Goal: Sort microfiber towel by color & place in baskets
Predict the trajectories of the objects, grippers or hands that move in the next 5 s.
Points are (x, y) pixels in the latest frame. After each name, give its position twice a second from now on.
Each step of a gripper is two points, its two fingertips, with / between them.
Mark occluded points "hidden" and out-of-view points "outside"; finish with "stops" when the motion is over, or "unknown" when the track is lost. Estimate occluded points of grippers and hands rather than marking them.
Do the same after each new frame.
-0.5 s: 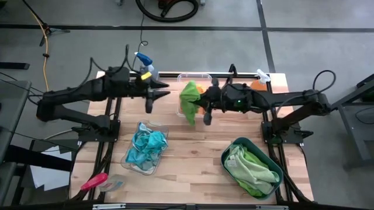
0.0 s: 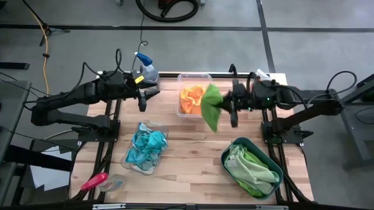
green microfiber towel: (212, 106) (225, 127) (239, 149) (250, 167) (249, 166) (247, 165) stops
robot's left gripper: (157, 85)/(159, 91) (160, 86)/(162, 91) (159, 82)/(162, 88) (159, 82)/(162, 88) (159, 83)/(162, 88) (158, 81)/(161, 86) (158, 80)/(161, 86) (159, 82)/(162, 88) (163, 96)/(163, 103) (154, 86)/(154, 94) (156, 95)/(155, 99)
robot's right gripper: (211, 102)/(211, 101) (240, 152)/(240, 152) (250, 155)/(250, 154) (242, 167)/(242, 167) (244, 170)/(244, 170) (241, 172)/(240, 168) (250, 168)/(246, 157) (249, 150)/(248, 138) (215, 134)/(216, 128) (198, 97)/(198, 97) (199, 89)/(199, 89)

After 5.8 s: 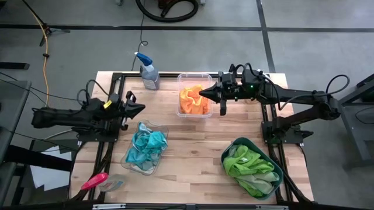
robot's right gripper: (199, 93)/(199, 93) (205, 98)/(205, 98) (227, 115)/(227, 115) (235, 120)/(235, 120) (230, 126)/(230, 126) stops

